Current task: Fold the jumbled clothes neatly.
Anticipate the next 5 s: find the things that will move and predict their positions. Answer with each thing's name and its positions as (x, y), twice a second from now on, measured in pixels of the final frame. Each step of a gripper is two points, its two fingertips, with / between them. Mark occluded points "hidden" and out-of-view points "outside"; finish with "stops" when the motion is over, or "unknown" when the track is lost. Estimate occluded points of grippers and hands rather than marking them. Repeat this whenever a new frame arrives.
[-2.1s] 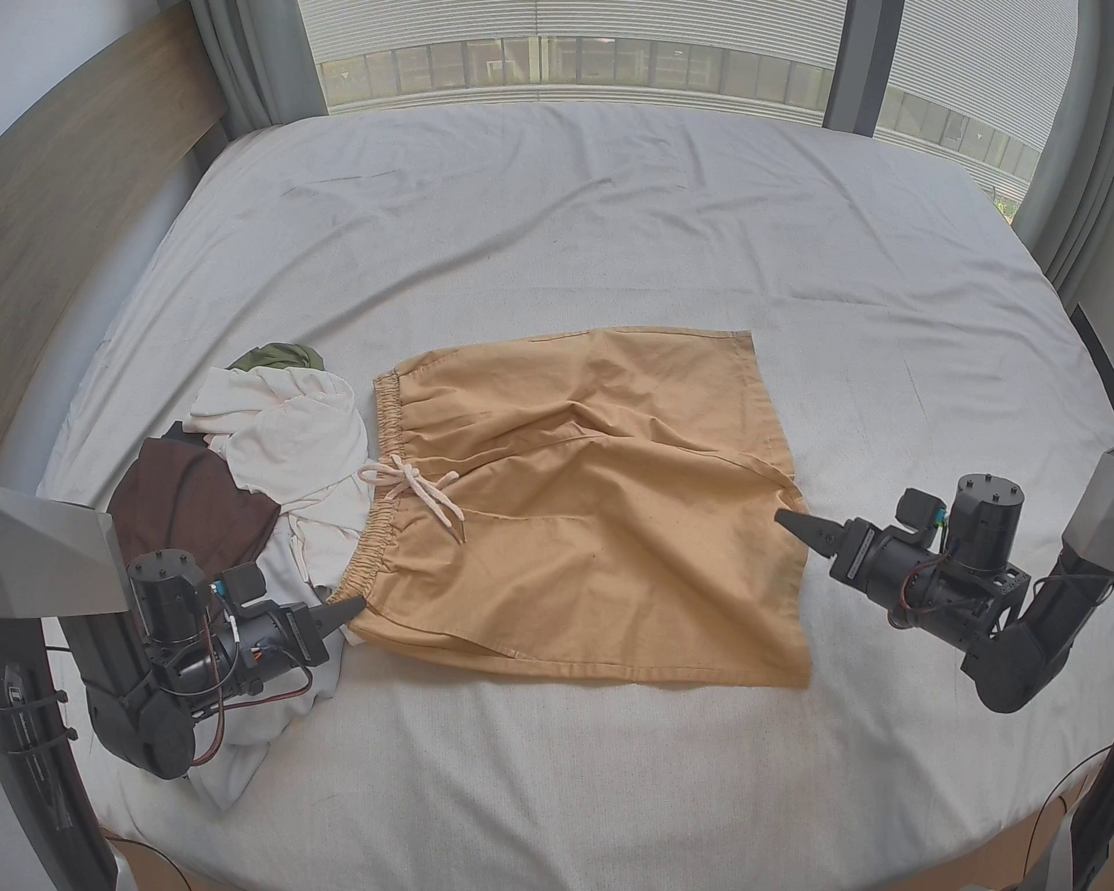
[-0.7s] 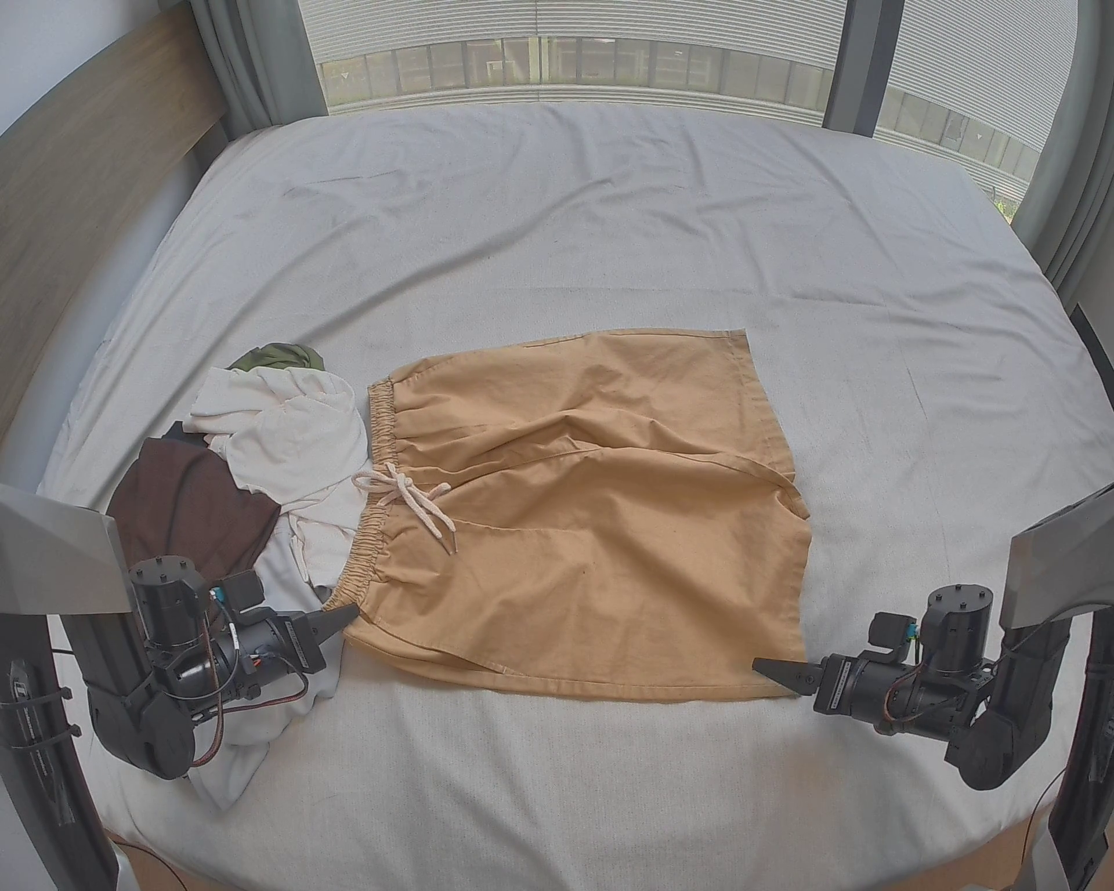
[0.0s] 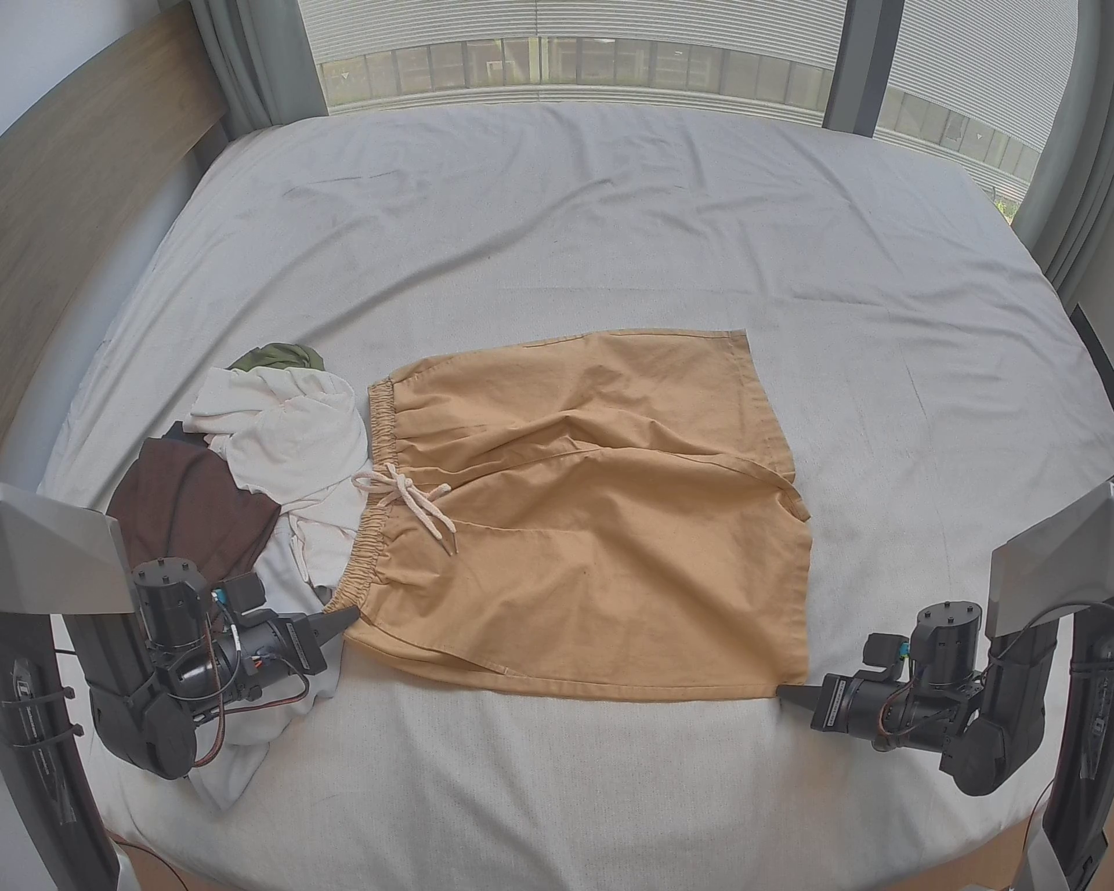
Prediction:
tan drawstring shorts: (585, 522) (592, 541) (592, 562) (592, 575) (593, 565) (595, 556) (598, 527) (602, 497) (593, 475) (586, 462) (585, 455)
robot's left gripper: (353, 610)/(356, 610) (354, 637)/(358, 637) (346, 693)/(350, 694) (350, 729)/(354, 730) (353, 758)/(358, 760) (346, 677)/(350, 679) (324, 562)/(328, 563) (319, 493)/(323, 493) (330, 469)/(334, 468) (327, 465)/(330, 463) (322, 449)/(327, 447)
robot's right gripper: (782, 686)/(785, 686) (799, 720)/(803, 720) (804, 746)/(808, 746) (808, 758)/(812, 758) (808, 776)/(812, 776) (812, 707)/(815, 706) (818, 554)/(821, 554) (826, 461)/(828, 461) (826, 357)/(829, 359) (806, 318)/(809, 319) (801, 317)/(805, 319)

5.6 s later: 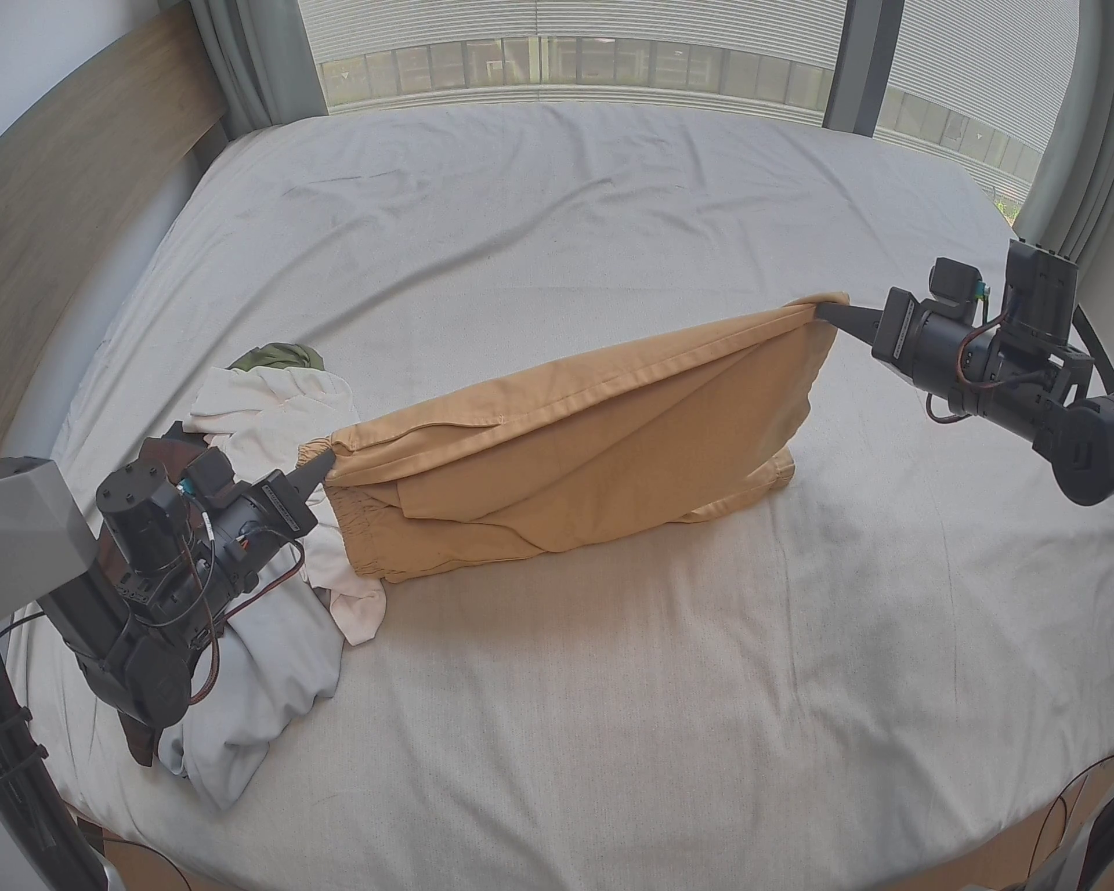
robot's left gripper: (324, 457)/(328, 454) (326, 454)/(330, 452) (326, 439)/(330, 436) (324, 438)/(338, 428) (289, 417)/(337, 374) (310, 441)/(358, 405) (313, 462)/(364, 432) (316, 468)/(367, 438) (321, 472)/(372, 442) stops
robot's right gripper: (823, 303)/(826, 305) (807, 324)/(810, 325) (769, 317)/(772, 319) (745, 314)/(752, 318) (706, 309)/(759, 332) (728, 409)/(784, 432) (738, 463)/(792, 491) (720, 480)/(769, 510) (701, 462)/(740, 494) (659, 478)/(698, 501) (666, 495)/(679, 502)

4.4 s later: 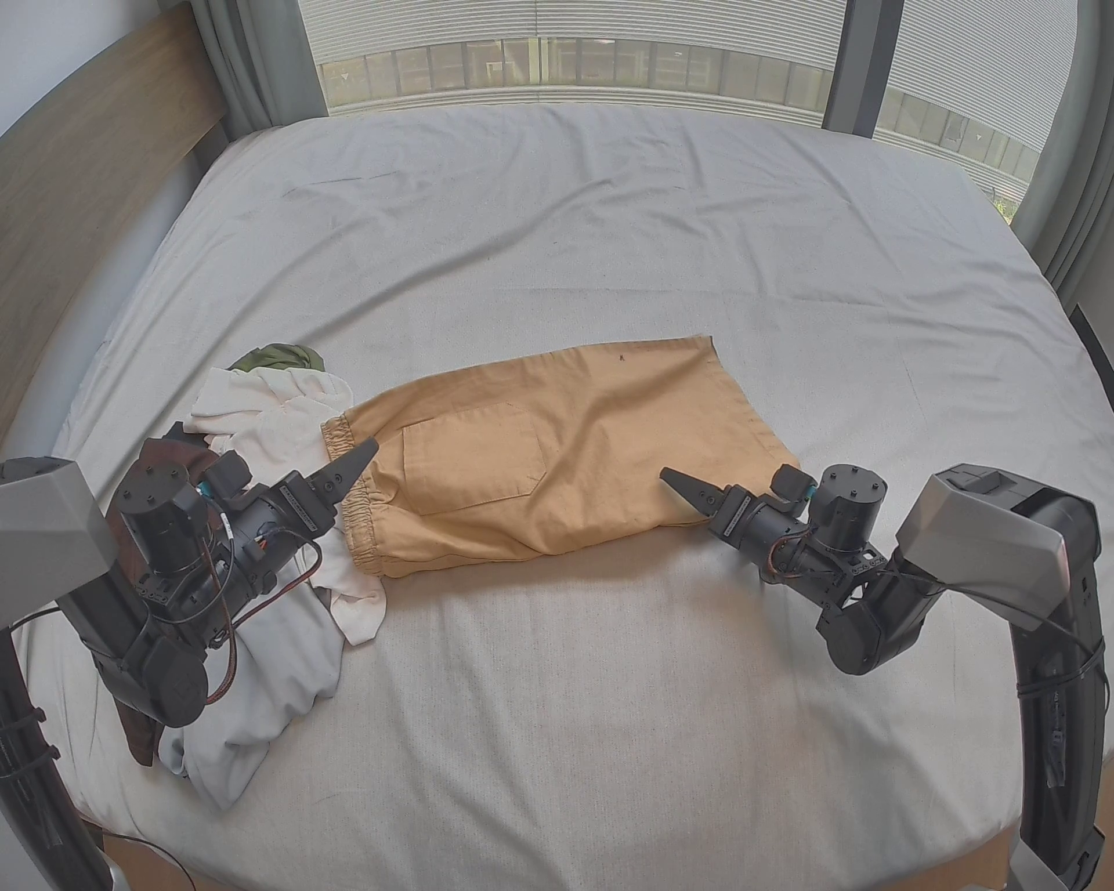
tan drawstring shorts: (564, 456) (564, 456) (571, 465) (587, 482) (616, 512) (641, 546) (651, 559) stops
robot's left gripper: (321, 473)/(372, 444) (323, 476)/(374, 447) (323, 478)/(374, 449) (322, 478)/(373, 449) (322, 478)/(373, 449) (324, 479)/(375, 450) (347, 510)/(403, 487) (382, 564)/(442, 550) (411, 608)/(470, 591) (439, 602)/(484, 562) (452, 596)/(492, 550)
robot's right gripper: (664, 477)/(704, 501) (660, 487)/(687, 503) (671, 511)/(674, 512) (697, 527)/(701, 528) (738, 560)/(742, 560) (766, 611)/(770, 611) (766, 629)/(772, 628) (698, 732)/(760, 707) (639, 738)/(703, 697) (643, 720)/(706, 681) (646, 715)/(710, 676)

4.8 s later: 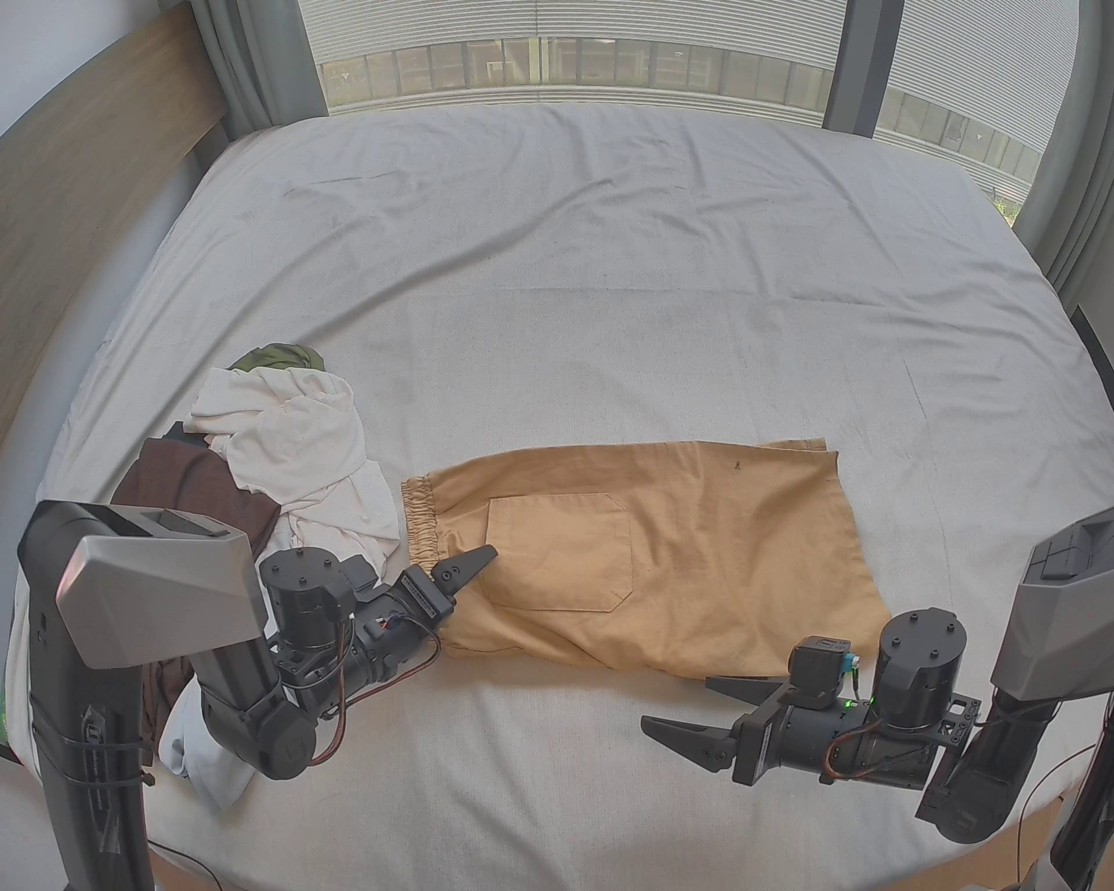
tan drawstring shorts: (653, 560) (653, 560) (641, 586) (557, 609) (589, 608) (621, 606) (644, 604) (663, 601) (679, 600) (689, 607) (689, 609)
robot's left gripper: (453, 598)/(493, 553) (464, 579)/(471, 571) (441, 617)/(448, 611) (345, 617)/(350, 611) (410, 601)/(416, 597) (510, 588)/(518, 585) (564, 566)/(572, 563) (632, 551)/(641, 548) (694, 560)/(703, 558) (718, 580)/(728, 578) (731, 592)/(740, 591)
robot's right gripper: (646, 715)/(710, 676) (646, 717)/(709, 678) (654, 701)/(718, 665) (653, 697)/(717, 662) (654, 687)/(717, 651) (669, 650)/(732, 617) (721, 571)/(779, 550) (771, 504)/(826, 498) (788, 486)/(841, 487) (791, 485)/(844, 486) (795, 479)/(848, 482)

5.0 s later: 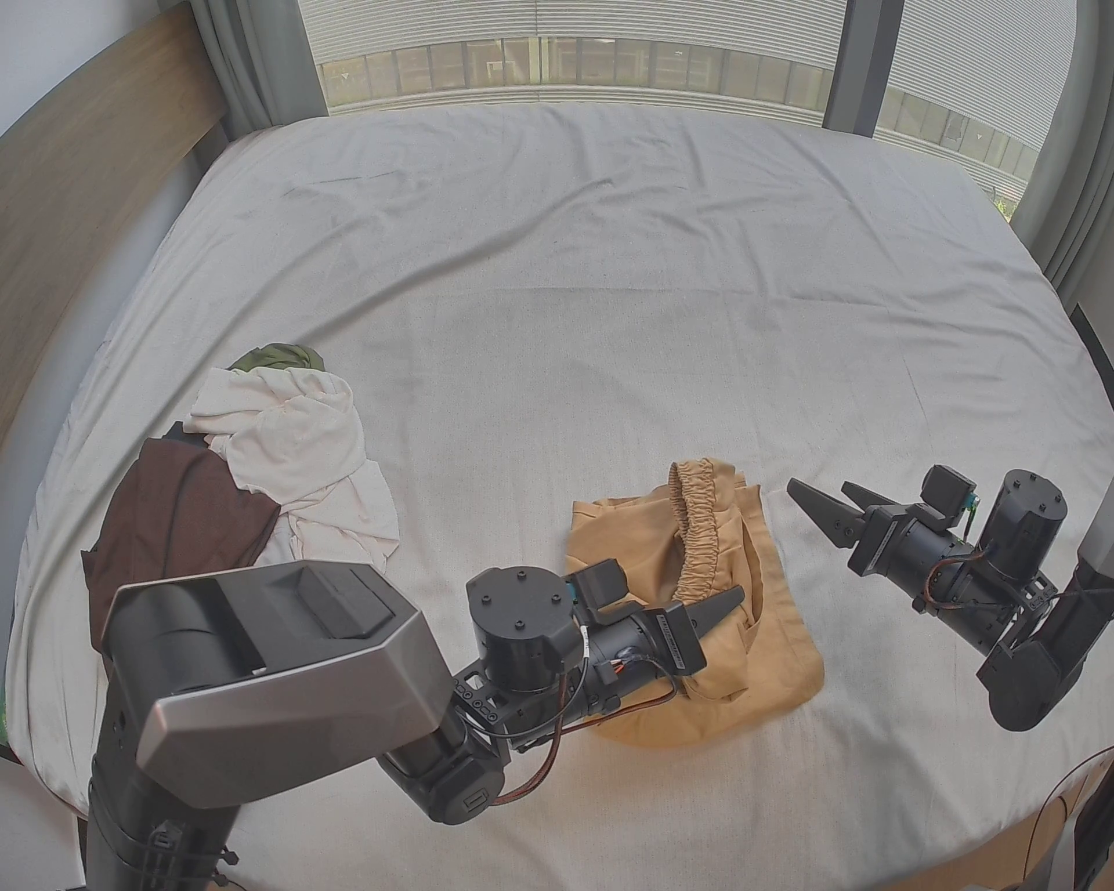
tan drawstring shorts: (689, 609) (688, 610) (688, 611) (688, 611) (688, 611) (688, 611) (688, 611) (686, 611) (686, 611) (674, 617) (655, 629)
robot's left gripper: (731, 592)/(740, 591) (700, 591)/(764, 582) (647, 562)/(718, 554) (472, 551)/(541, 557) (381, 560)/(447, 592) (379, 580)/(445, 618) (385, 589)/(451, 627) (388, 592)/(454, 630) stops
robot's right gripper: (795, 479)/(848, 482) (794, 481)/(847, 484) (792, 488)/(845, 490) (782, 515)/(836, 513) (766, 566)/(823, 557) (769, 623)/(826, 614) (766, 665)/(823, 658) (739, 679)/(792, 679) (721, 664)/(773, 667) (741, 665)/(754, 666) (693, 668)/(702, 666)

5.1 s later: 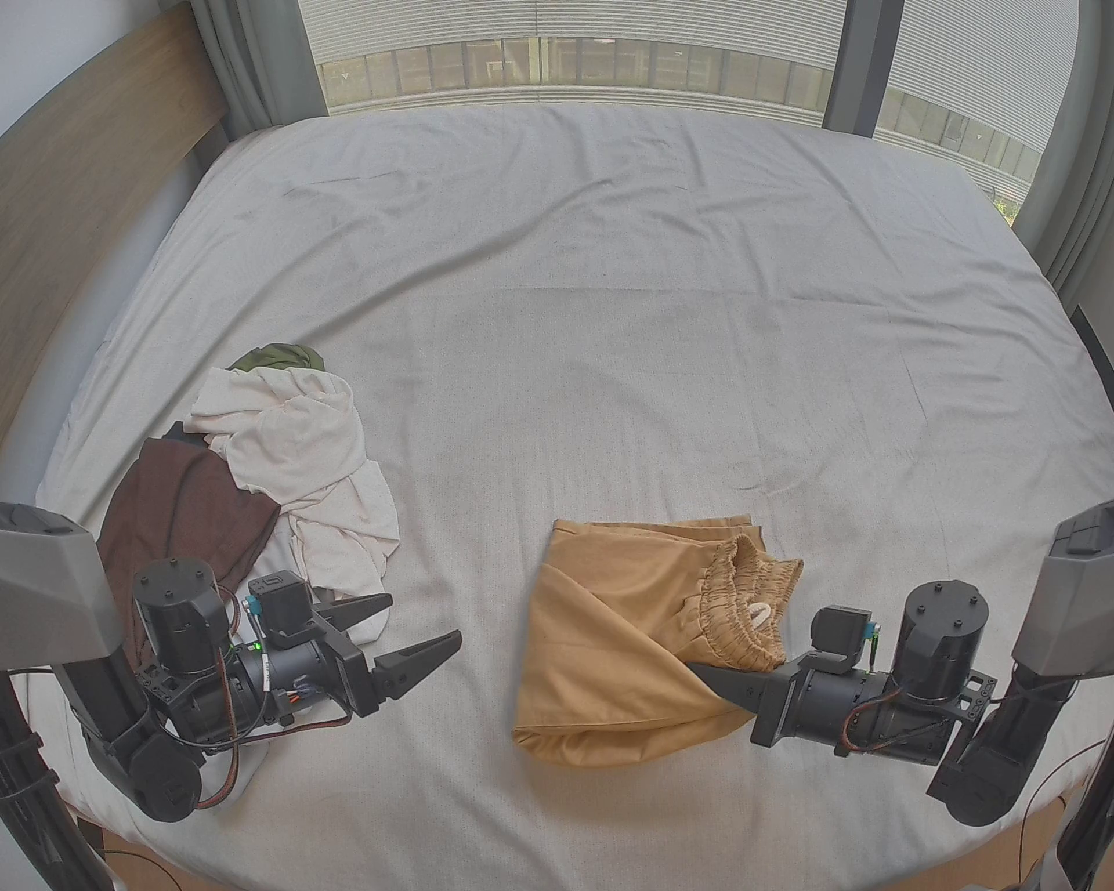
tan drawstring shorts: (649, 635) (653, 607) (625, 526) (618, 457) (613, 400) (616, 387) (618, 369) (621, 349) (625, 354) (629, 394) (632, 426)
robot's right gripper: (689, 664)/(698, 661) (691, 587)/(698, 585) (675, 491)/(682, 492) (643, 408)/(651, 411) (652, 361)/(660, 365) (653, 346)/(660, 351) (649, 312)/(656, 318) (653, 271)/(660, 277) (653, 343)/(659, 347) (665, 438)/(672, 440) (670, 455)/(684, 458)

